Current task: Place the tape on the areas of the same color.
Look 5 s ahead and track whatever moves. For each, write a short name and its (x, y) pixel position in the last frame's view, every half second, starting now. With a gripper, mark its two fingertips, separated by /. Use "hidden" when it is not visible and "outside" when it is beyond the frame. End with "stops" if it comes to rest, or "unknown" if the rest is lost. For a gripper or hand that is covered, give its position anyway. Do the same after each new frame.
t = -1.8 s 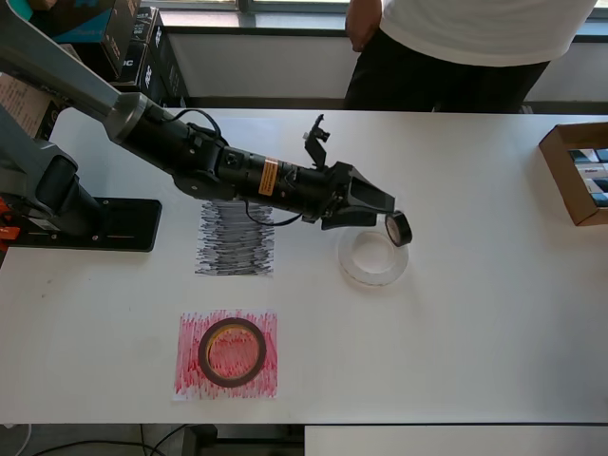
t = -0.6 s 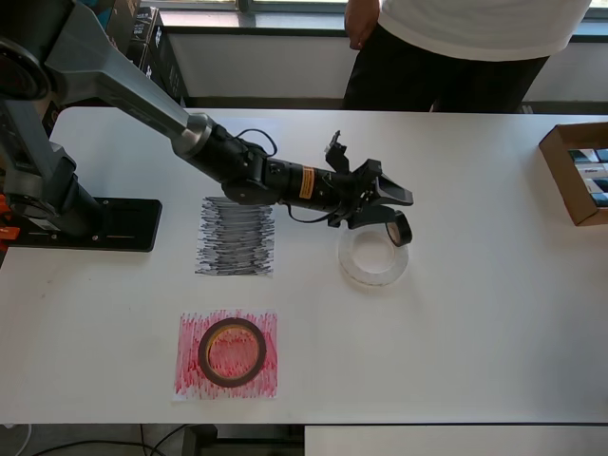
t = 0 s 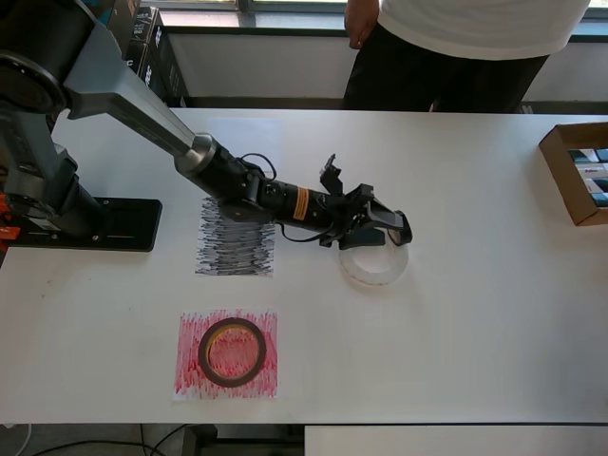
small black tape roll: (398, 229) (398, 229) (398, 229) (398, 229) (398, 229) (398, 229) (397, 228) (395, 227) (394, 227) (397, 222) (377, 205)
robot's right gripper: (386, 240)/(396, 230) (390, 238)/(400, 228) (386, 239)/(396, 229) (389, 234)/(399, 224) (397, 238)/(407, 228) (398, 235)/(408, 225) (398, 233)/(408, 223) (398, 226)/(408, 216) (398, 223)/(407, 213) (402, 222)/(404, 219) (392, 198)/(395, 196)

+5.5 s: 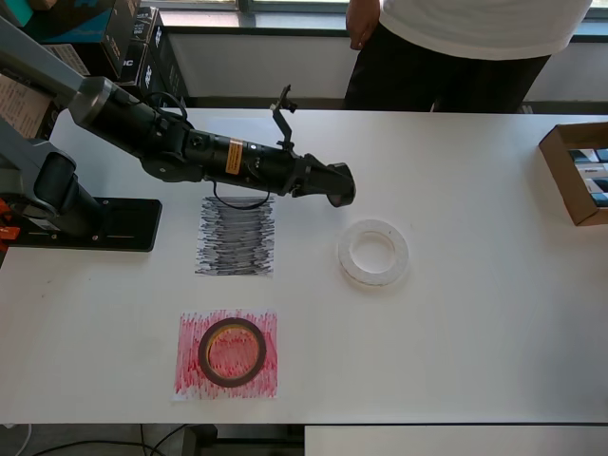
small black tape roll: (340, 185) (301, 164) (271, 161) (246, 171) (237, 184) (238, 200) (233, 206) (229, 220) (227, 235) (231, 243) (238, 239)
robot's right gripper: (344, 188)/(346, 188) (307, 169)/(308, 170) (268, 177)/(269, 179) (242, 180)/(242, 184) (247, 188)/(247, 192) (238, 208)/(237, 213) (231, 214)/(231, 218) (220, 222)/(220, 226) (229, 243)/(230, 247) (229, 251)/(229, 255) (239, 241)/(239, 245)

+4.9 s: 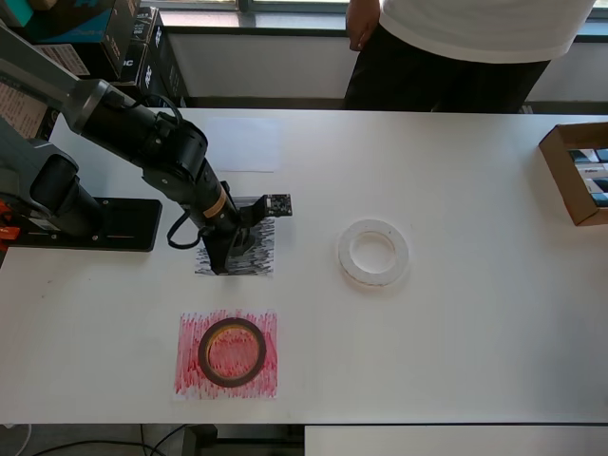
robot's right gripper: (238, 244)/(239, 247) (238, 242)/(238, 245) (238, 239)/(239, 243) (236, 238)/(237, 244) (236, 235)/(237, 242) (260, 228)/(261, 235) (335, 216)/(335, 225) (362, 241)/(358, 253) (357, 245)/(350, 260) (361, 255)/(354, 270) (378, 253)/(371, 269)

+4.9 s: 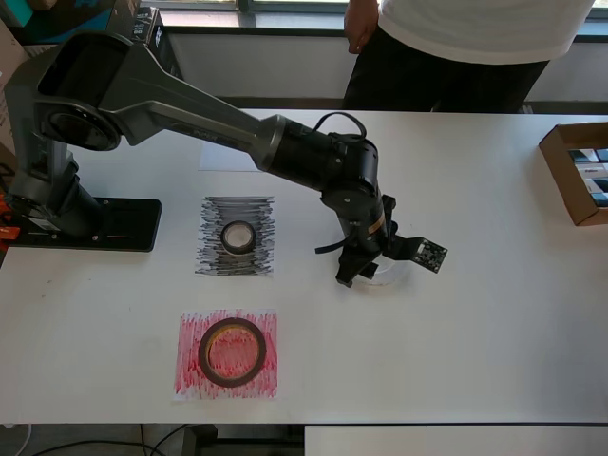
white tape roll: (373, 252) (373, 252) (373, 252) (373, 252) (373, 252) (372, 255) (372, 258) (366, 223) (344, 162) (277, 112) (242, 120)
robot's right gripper: (378, 253)/(371, 269) (378, 253)/(371, 269) (377, 256)/(371, 272) (372, 264)/(366, 280) (369, 264)/(363, 280) (367, 266)/(361, 281) (362, 273)/(357, 285) (371, 261)/(369, 269) (345, 170)/(348, 177) (282, 123)/(287, 127) (255, 133)/(260, 137)

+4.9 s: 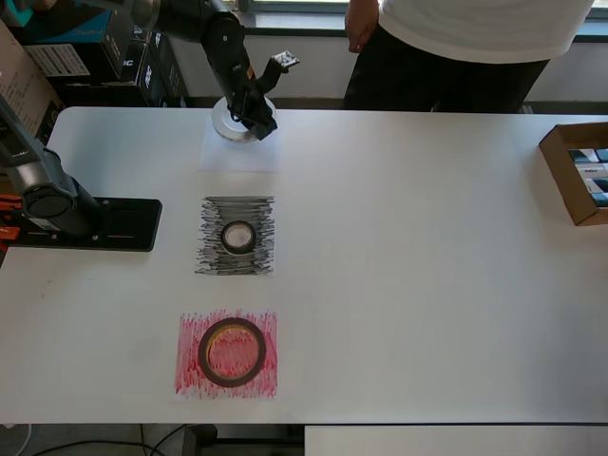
white tape roll: (243, 118) (237, 131) (238, 135) (239, 139) stops
robot's right gripper: (257, 128)/(262, 132) (254, 138)/(259, 142) (261, 147)/(266, 151) (255, 147)/(261, 150) (257, 148)/(263, 151) (257, 148)/(262, 152) (253, 149)/(261, 155) (269, 134)/(278, 140) (276, 97)/(283, 102) (201, 67)/(202, 67) (125, 90)/(125, 90)

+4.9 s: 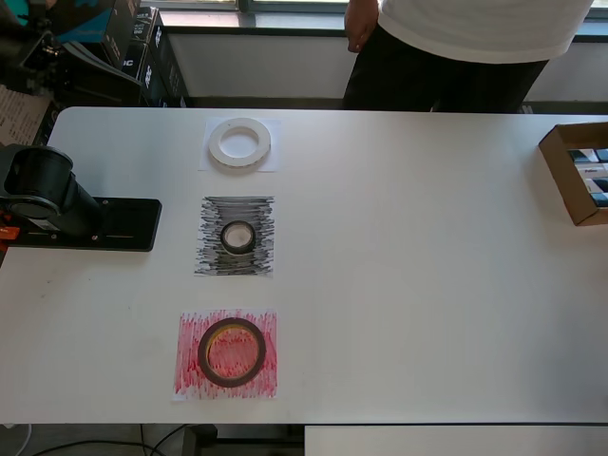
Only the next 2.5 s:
robot's right gripper: (139, 89)/(139, 89) (101, 96)/(101, 96) (126, 113)/(126, 113) (158, 140)/(158, 140) (161, 146)/(161, 146) (164, 151)/(164, 151)

